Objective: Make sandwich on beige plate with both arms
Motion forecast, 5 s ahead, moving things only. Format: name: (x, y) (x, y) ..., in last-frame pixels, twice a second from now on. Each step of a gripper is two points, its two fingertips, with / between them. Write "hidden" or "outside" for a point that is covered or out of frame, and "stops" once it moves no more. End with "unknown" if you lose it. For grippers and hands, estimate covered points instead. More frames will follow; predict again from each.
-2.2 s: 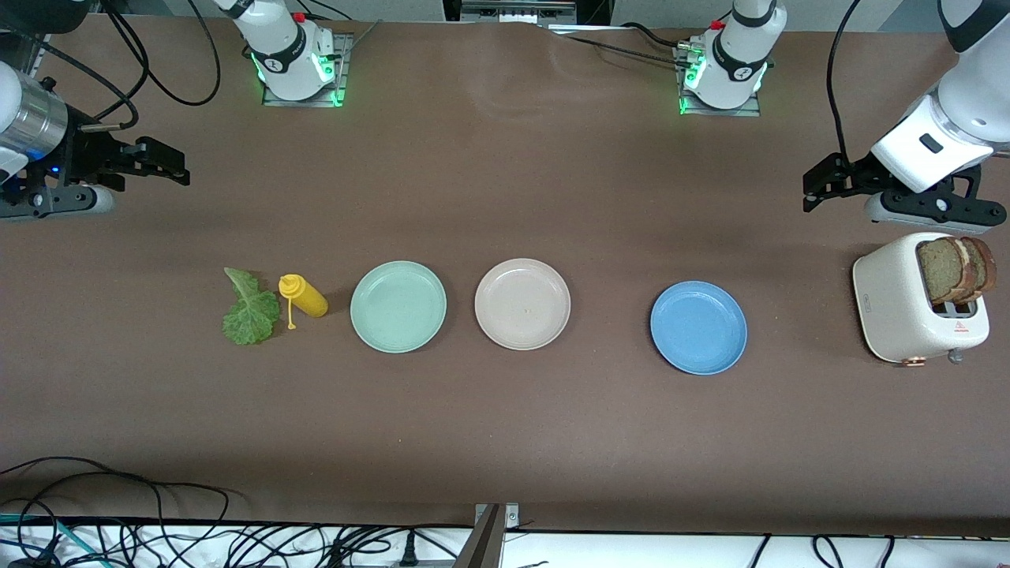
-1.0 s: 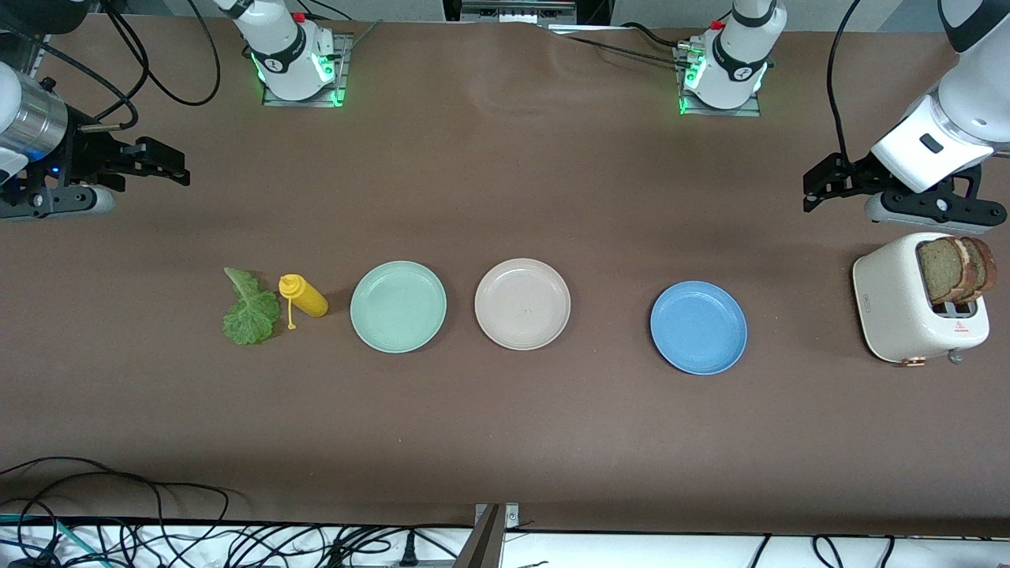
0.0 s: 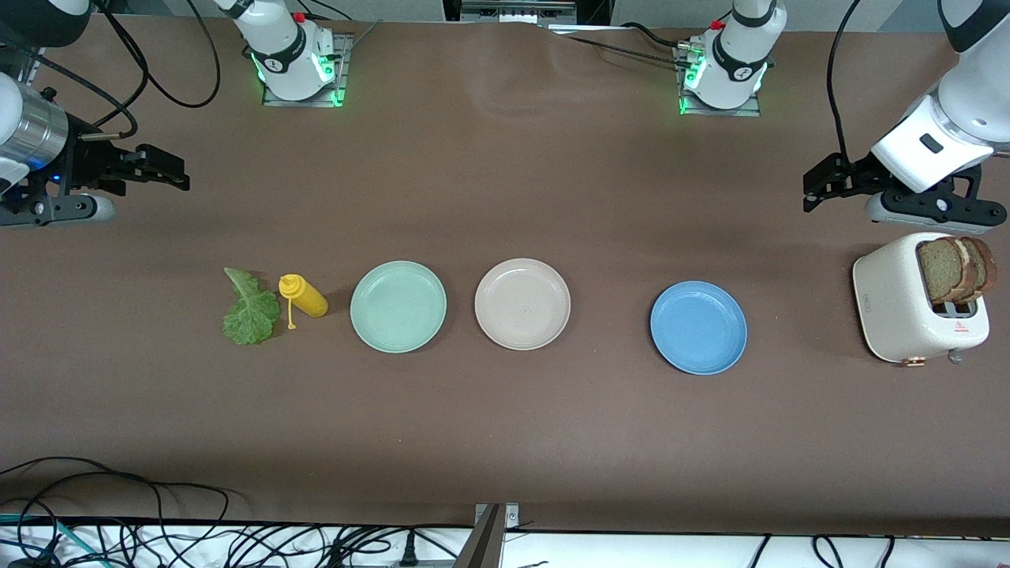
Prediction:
robot's left gripper: (807, 206)/(870, 216) (807, 204)/(869, 214) (807, 204)/(869, 213) (807, 204)/(869, 213) (807, 204)/(869, 214) (811, 207)/(872, 216) (874, 244)/(936, 243) (904, 271)/(959, 270) (910, 271)/(962, 269) (924, 266)/(977, 265) (923, 266)/(969, 264)
robot's right gripper: (126, 190)/(185, 185) (128, 192)/(186, 187) (129, 192)/(187, 187) (128, 193)/(186, 188) (139, 211)/(193, 208) (163, 237)/(213, 235) (184, 259)/(229, 258) (198, 278)/(240, 276) (208, 288)/(248, 284) (220, 299)/(259, 294) (227, 305)/(265, 300)

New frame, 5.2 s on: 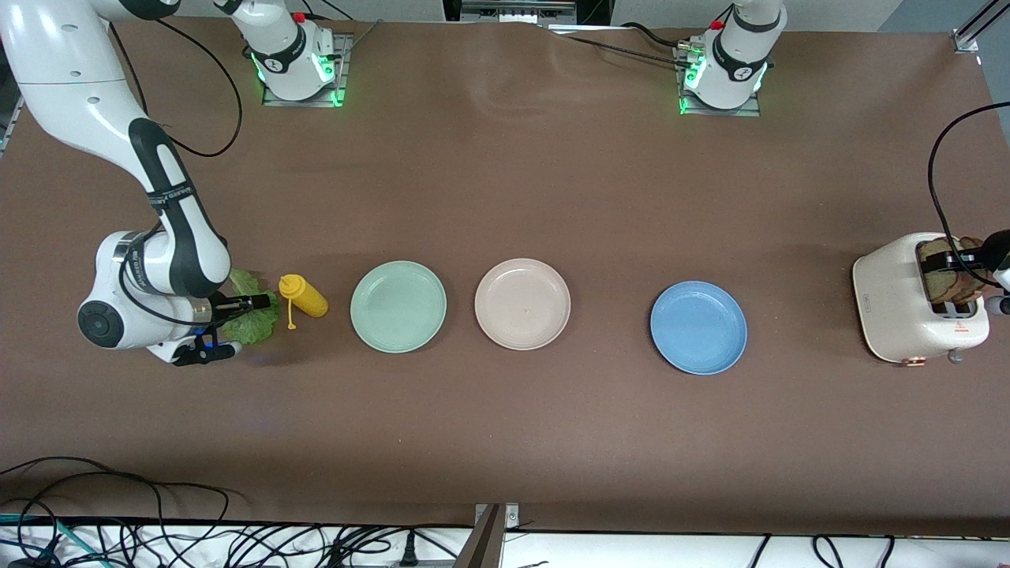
green lettuce leaf: (249, 311) (250, 312) (236, 306) (207, 287) (199, 271) (232, 267) (265, 260) (304, 263) (353, 273) (403, 282) (453, 288)
brown bread slice: (944, 270) (938, 270) (945, 272) (927, 276) (825, 283) (640, 257) (533, 272) (516, 291) (520, 296) stops
robot's left gripper: (924, 267)/(957, 266) (941, 267)/(949, 266) (962, 263)/(967, 263) (948, 263)/(954, 264) (847, 265)/(853, 267) (658, 248)/(662, 250) (543, 267)/(546, 269) (529, 285)/(532, 287) (537, 298)/(556, 306) (603, 318)/(637, 337) (686, 307)/(729, 331)
robot's right gripper: (231, 307)/(265, 301) (247, 305)/(255, 304) (231, 299)/(235, 298) (202, 279)/(206, 278) (188, 260)/(192, 259) (224, 256)/(228, 255) (261, 250)/(265, 250) (303, 251)/(307, 251) (351, 267)/(355, 268) (403, 273)/(407, 274) (462, 283)/(466, 285)

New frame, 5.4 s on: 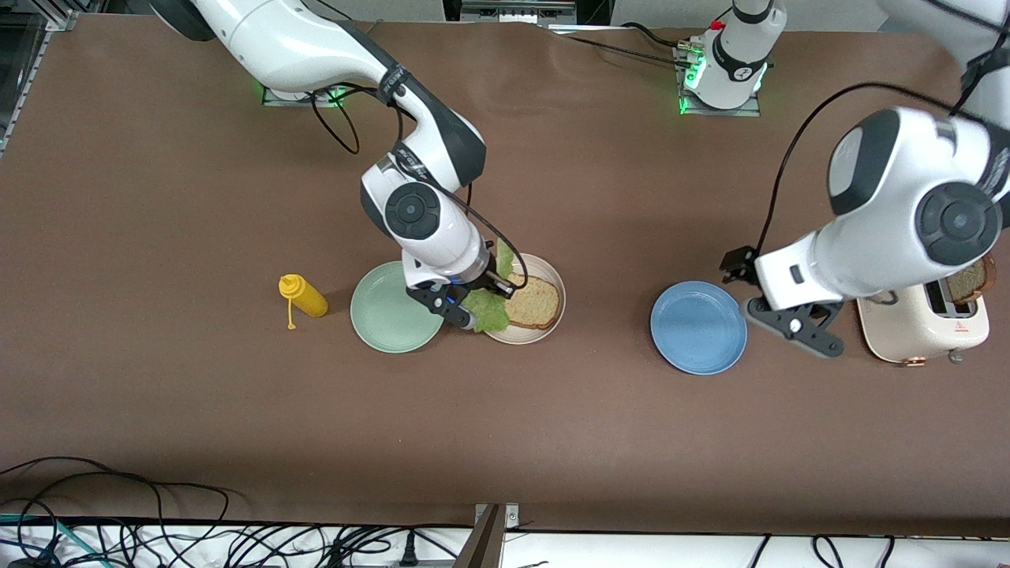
green lettuce leaf: (491, 293) (519, 291) (523, 297) stops
robot's left gripper: (730, 275)/(780, 302) (752, 248)/(805, 275) (759, 240)/(815, 266) (784, 225)/(844, 245) (822, 226)/(884, 236) (816, 220)/(877, 229) stops
robot's right gripper: (495, 288)/(498, 290) (522, 282)/(525, 284) (524, 294)/(530, 297) (511, 286)/(540, 302) (478, 280)/(515, 302) (412, 275)/(455, 296) (332, 268)/(382, 276) (261, 264)/(314, 250) (222, 280)/(268, 253) (230, 289)/(268, 258) (242, 290)/(270, 255)

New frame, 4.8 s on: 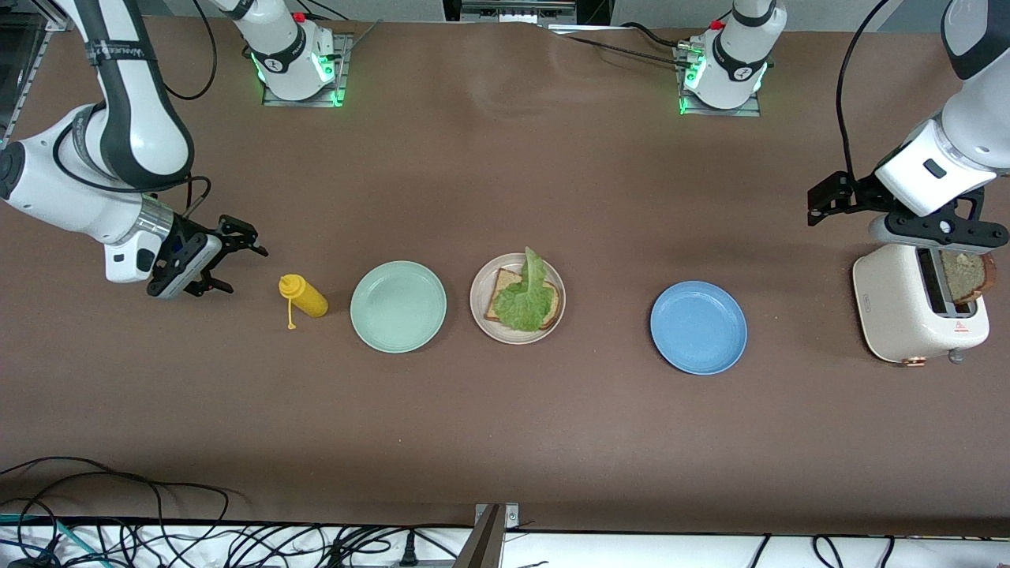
yellow mustard bottle: (303, 295) (303, 295) (303, 295) (303, 295) (303, 295) (304, 296) (305, 298) (311, 306) (325, 313) (343, 313) (381, 299)
robot's right gripper: (231, 288)/(263, 255) (256, 294)/(281, 259) (271, 301)/(293, 265) (277, 309)/(297, 273) (285, 311)/(305, 275) (293, 316)/(313, 280) (299, 318)/(318, 282) (317, 313)/(325, 298) (331, 314)/(336, 305) (342, 313)/(347, 306) (372, 297)/(378, 291)

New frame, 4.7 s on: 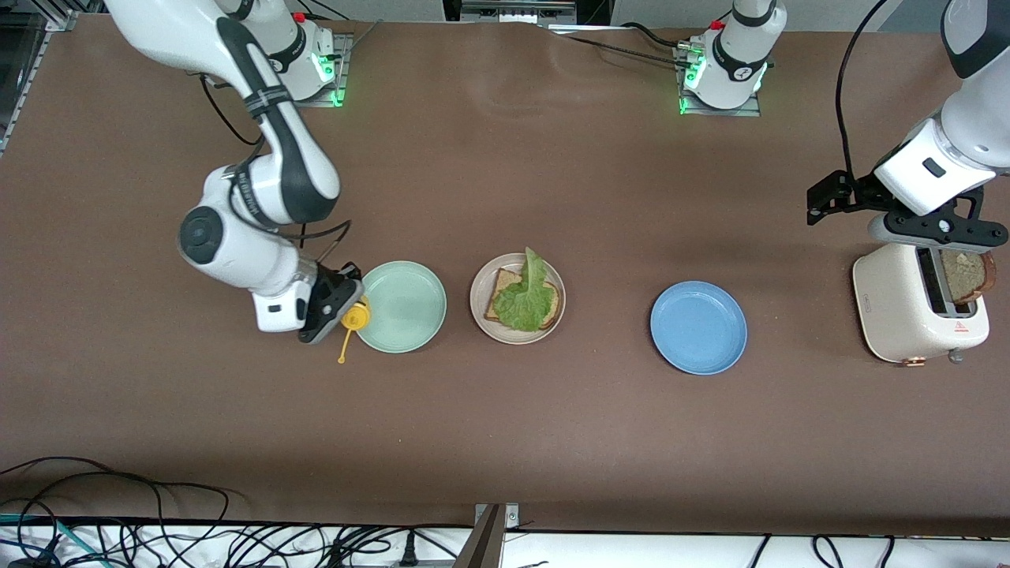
yellow mustard bottle: (353, 312) (400, 289) (415, 253) (436, 251) (451, 252) (456, 252) (455, 252) (439, 258) (389, 275) (345, 286) (308, 292)
robot's right gripper: (353, 311)/(359, 305) (382, 284)/(388, 278) (408, 255)/(414, 249) (431, 252)/(436, 246) (442, 249)/(447, 243) (442, 251)/(445, 245) (442, 252)/(446, 246) (437, 257)/(442, 251) (388, 265)/(394, 258) (324, 277)/(331, 270) (298, 293)/(303, 286)

